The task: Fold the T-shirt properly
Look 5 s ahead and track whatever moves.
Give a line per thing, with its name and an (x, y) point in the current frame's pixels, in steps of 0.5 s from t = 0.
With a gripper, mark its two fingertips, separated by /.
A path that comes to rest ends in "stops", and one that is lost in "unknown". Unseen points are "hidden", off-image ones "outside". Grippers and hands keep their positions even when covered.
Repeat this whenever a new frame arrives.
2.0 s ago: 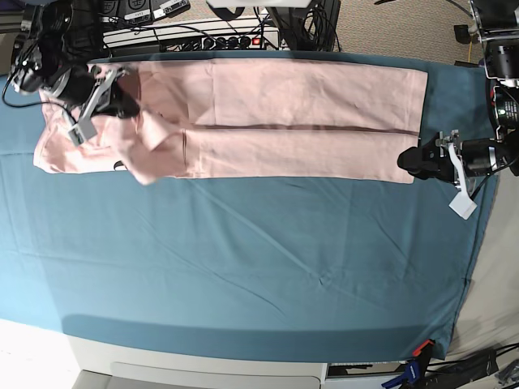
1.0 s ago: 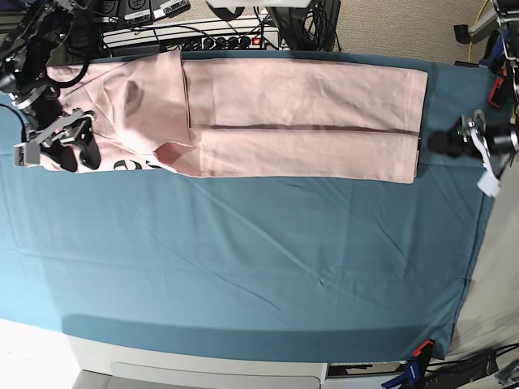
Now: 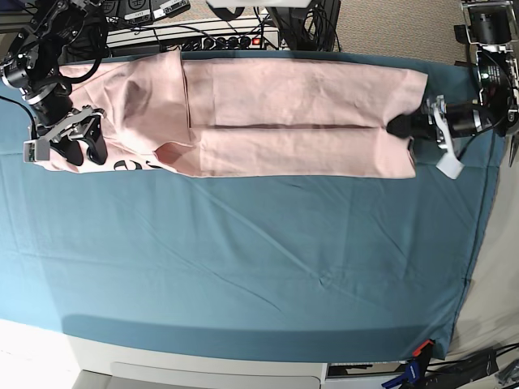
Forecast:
pink T-shirt with black lettering: (230, 117) (193, 116) (176, 116) (165, 116) (163, 115) stops
robot's left gripper: (395, 140)/(393, 139) (296, 128)/(294, 125) (206, 135)/(204, 132) (195, 145)/(193, 143) (183, 145)/(181, 143) (165, 137)/(157, 122) (192, 150)/(192, 149) (211, 143)/(210, 143) (202, 125)/(202, 124) (161, 95)/(160, 94) (161, 153)/(160, 152)
robot's right gripper: (106, 154)/(87, 156) (100, 154)/(80, 155) (98, 151)/(78, 153) (98, 152)/(77, 153) (98, 152)/(77, 153) (97, 153)/(77, 154) stops

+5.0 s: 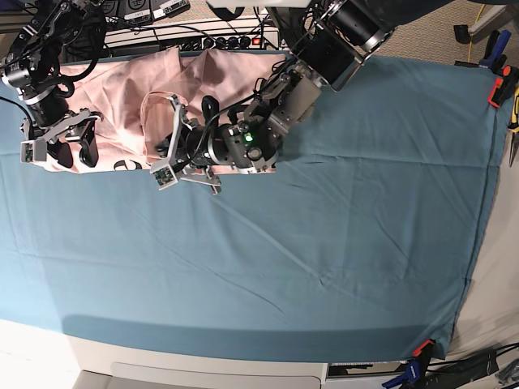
pink T-shirt with black lettering: (161, 112) (161, 112) (161, 112) (161, 112) (161, 112) (161, 112) (159, 115) (154, 122) (170, 122) (178, 120) (187, 119)
robot's left gripper: (161, 153)/(160, 152) (189, 150)/(188, 149) (205, 117)/(204, 117) (154, 70)/(154, 69) (158, 77)/(155, 63) (160, 84)/(156, 69) (163, 84)/(159, 69) (190, 85)/(186, 70) (193, 75)/(189, 60) (231, 74)/(228, 59) (280, 94)/(274, 79)
robot's right gripper: (96, 157)/(76, 158) (96, 157)/(76, 158) (96, 157)/(76, 158) (96, 158)/(75, 159) (37, 157)/(16, 147) (41, 139)/(32, 126) (88, 127)/(86, 124) (64, 156)/(63, 156) (147, 122)/(145, 123) (188, 127)/(185, 128) (226, 118)/(208, 125)

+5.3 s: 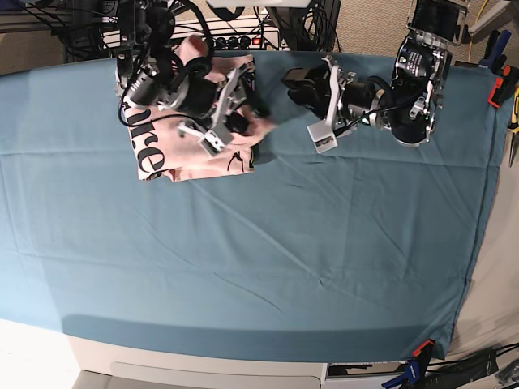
pink T-shirt with black lettering: (191, 118) (191, 115) (191, 115) (191, 115) (191, 115) (192, 114) (194, 112) (195, 112) (193, 111) (187, 117) (191, 129)
robot's left gripper: (290, 98)/(285, 84) (291, 85)/(285, 72) (291, 76)/(285, 63) (293, 77)/(286, 63) (293, 67)/(287, 54) (261, 71)/(250, 58) (260, 93)/(246, 82) (256, 84)/(242, 74) (241, 72)/(239, 70) (255, 96)/(253, 95) (263, 140)/(262, 138)
robot's right gripper: (260, 106)/(245, 119) (192, 165)/(174, 172) (99, 168)/(78, 163) (130, 196)/(125, 190) (159, 180)/(152, 176) (158, 178)/(156, 177) (171, 180)/(169, 179) (172, 180)/(170, 180) (171, 182)/(170, 181) (130, 170)/(130, 170) (132, 154)/(132, 153)

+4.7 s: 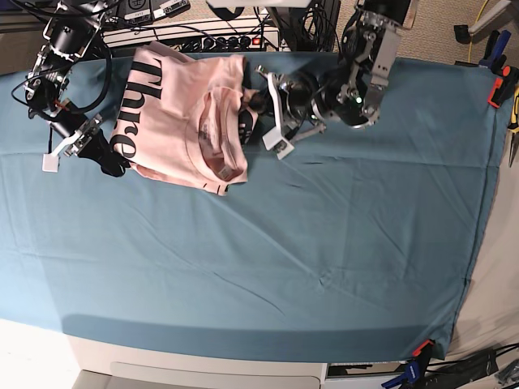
pink T-shirt with black lettering: (184, 120) (195, 135) (217, 136) (217, 126) stops
robot's left gripper: (259, 112)/(257, 111) (267, 162)/(265, 160) (273, 192)/(271, 190) (253, 192)/(251, 190) (242, 198)/(241, 196) (261, 209)/(247, 194) (342, 257)/(327, 246) (421, 196)/(405, 188) (440, 92)/(423, 86) (385, 35)/(373, 25) outside
robot's right gripper: (129, 159)/(128, 158) (141, 144)/(140, 143) (157, 124)/(156, 125) (160, 103)/(158, 104) (177, 96)/(175, 96) (173, 97)/(163, 100) (108, 152)/(96, 154) (51, 128)/(41, 128) (60, 94)/(48, 95) (105, 41)/(94, 43) (141, 1)/(131, 0)

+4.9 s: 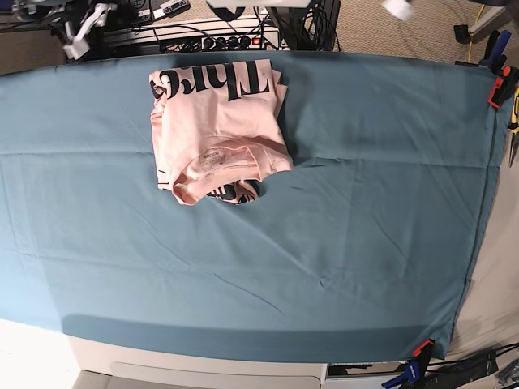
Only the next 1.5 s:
robot's left gripper: outside outside (354, 14)/(345, 13) unknown
robot's right gripper: (137, 9)/(127, 9) outside (196, 23)/(182, 22) unknown

